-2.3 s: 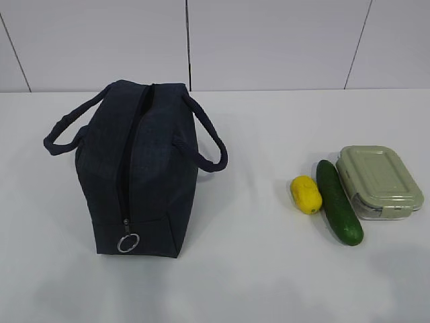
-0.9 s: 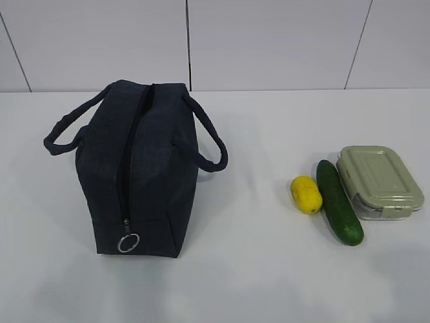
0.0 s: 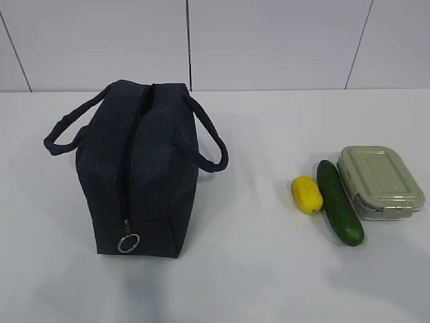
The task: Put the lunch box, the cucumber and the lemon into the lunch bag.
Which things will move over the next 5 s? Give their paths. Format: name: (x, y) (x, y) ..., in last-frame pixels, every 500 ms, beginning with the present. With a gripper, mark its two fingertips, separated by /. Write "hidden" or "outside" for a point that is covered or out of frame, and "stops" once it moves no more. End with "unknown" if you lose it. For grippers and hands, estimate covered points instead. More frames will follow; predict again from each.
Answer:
robot's right gripper: outside (360, 195)/(370, 197) (357, 117)/(364, 126) (400, 134)/(409, 139) (413, 164)/(423, 173) (420, 136)/outside (407, 151)/(426, 164) (404, 153)/(422, 169) (394, 158)/(411, 175) (390, 165)/(407, 181) (375, 174)/(391, 190)

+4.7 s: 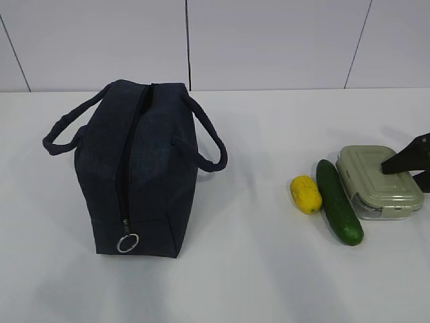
navy lunch bag: (137, 168) (137, 168) (137, 168) (137, 168) (137, 168) (136, 168) (123, 163) (92, 148) (72, 140) (90, 148) (90, 148)
green-lidded lunch box: (380, 182) (373, 182) (365, 182) (360, 182) (360, 182) (360, 182) (360, 182) (360, 182) (360, 181) (358, 175) (353, 163)
green cucumber: (339, 203) (333, 203) (326, 204) (322, 204) stops
yellow lemon: (306, 195) (300, 195) (293, 196) (290, 196) stops
robot's left gripper: outside outside outside outside outside (43, 130)/(69, 133) (83, 140)/(104, 141) (70, 121)/(71, 121) (77, 109)/(78, 109) (100, 117)/(100, 118) (100, 117)/(101, 118)
robot's right gripper: (385, 171)/(401, 187) (371, 175)/(386, 192) (373, 176)/(381, 188) (373, 177)/(381, 188) (373, 176)/(381, 187) (373, 176)/(381, 187) (373, 176)/(381, 187) (373, 176)/(381, 187) (372, 175)/(380, 186) (369, 168)/(377, 179) (364, 153)/(372, 165)

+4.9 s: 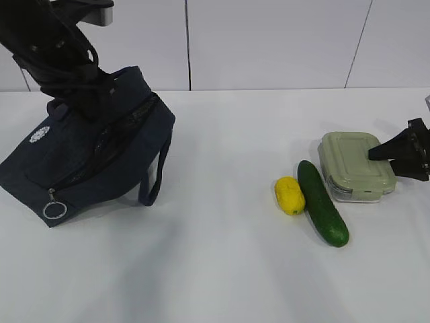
navy lunch bag: (90, 148) (90, 148) (92, 148) (108, 151) (123, 152) (130, 152) (130, 145) (150, 154) (148, 158) stops
green-lidded lunch box: (357, 166) (339, 150) (311, 119) (256, 115) (226, 119) (220, 130) (208, 139) (197, 139) (177, 151) (162, 161) (157, 167)
robot's left gripper: (100, 117)/(101, 117) (100, 117)/(101, 118) (103, 118)/(104, 118) (128, 125)/(128, 125) (156, 125)/(156, 125) (162, 123)/(163, 123) (168, 108)/(169, 108) (183, 120)/(183, 120) (186, 117)/(187, 117) (192, 134)/(193, 134) (194, 134)/(195, 134)
robot's right gripper: (367, 157)/(376, 169) (350, 142)/(358, 154) (322, 110)/(329, 123) (263, 106)/(272, 119) (233, 110)/(242, 123) (227, 120)/(236, 132) (213, 132)/(222, 143) (200, 126)/(209, 138) (178, 137)/(186, 149) (165, 155)/(176, 164) (167, 164)/(177, 173)

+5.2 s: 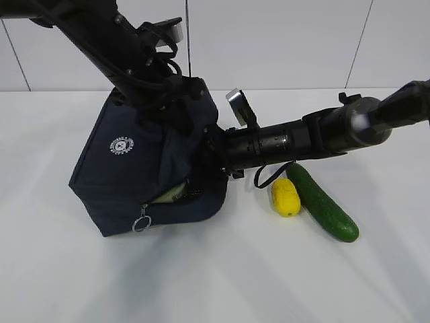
green-lidded lunch box: (155, 169) (146, 169) (145, 169) hidden hidden hidden hidden hidden (145, 169) (148, 166) (150, 164)
green cucumber: (321, 203) (321, 203) (321, 203) (321, 203) (321, 203) (321, 203) (320, 202) (315, 191) (278, 134) (247, 130) (221, 149)
robot's left gripper: (194, 134)/(195, 134) (194, 134)/(195, 134) (194, 136)/(194, 136) (192, 140)/(192, 140) (191, 141)/(192, 141) (191, 142)/(192, 142) (191, 142)/(191, 142) (190, 143)/(191, 143) (192, 136)/(193, 136) (196, 124)/(197, 124) (198, 121)/(199, 121)
robot's right gripper: (164, 162)/(176, 174) (205, 140)/(217, 152) (282, 114)/(300, 115) (318, 138)/(340, 129) (303, 178)/(323, 169) (302, 195)/(321, 187) (299, 205)/(318, 197) (302, 193)/(314, 189) (257, 123)/(269, 125) (235, 129)/(246, 133) (204, 143)/(213, 148)

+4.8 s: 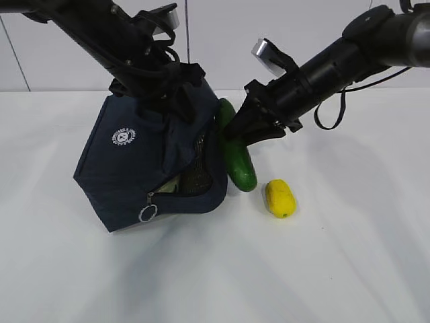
green cucumber: (236, 146) (201, 150) (190, 148) (190, 152) stops
yellow lemon: (280, 199) (280, 199) (280, 199) (280, 199) (280, 199) (280, 199) (280, 199) (278, 200) (276, 201) (271, 185) (235, 148)
robot's right gripper: (219, 141)/(229, 146) (185, 138)/(192, 144) (174, 133)/(184, 145) (186, 145)/(198, 156) (234, 136)/(249, 144) (258, 166)/(278, 171) (261, 191)/(285, 189) (267, 202)/(290, 200) (263, 205)/(281, 203) (261, 193)/(277, 191) (226, 151)/(240, 152)

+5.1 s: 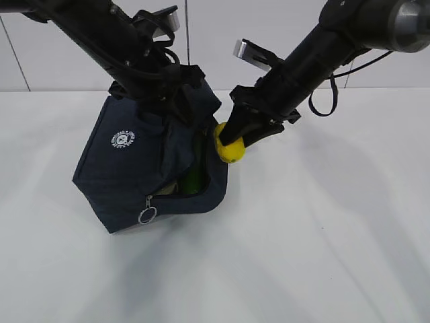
navy lunch bag: (150, 156) (151, 156) (151, 156) (151, 156) (151, 156) (151, 156) (151, 156) (159, 152) (200, 138) (224, 139) (247, 140)
yellow lemon: (229, 142) (200, 134) hidden hidden hidden hidden hidden hidden hidden hidden hidden
robot's left gripper: (197, 125)/(198, 125) (199, 124)/(200, 124) (199, 126)/(200, 126) (199, 127)/(200, 126) (199, 127)/(200, 127) (199, 127)/(200, 127) (199, 127)/(200, 127) (200, 127)/(201, 127) (231, 100)/(231, 100) (263, 110)/(263, 109) (258, 117)/(269, 108)
robot's right gripper: (217, 145)/(231, 148) (187, 135)/(198, 140) (175, 140)/(185, 147) (188, 131)/(202, 142) (229, 141)/(244, 150) (214, 151)/(229, 160) (210, 163)/(217, 168) (214, 154)/(215, 154) (250, 98)/(250, 98) (271, 83)/(271, 83) (263, 87)/(268, 89)

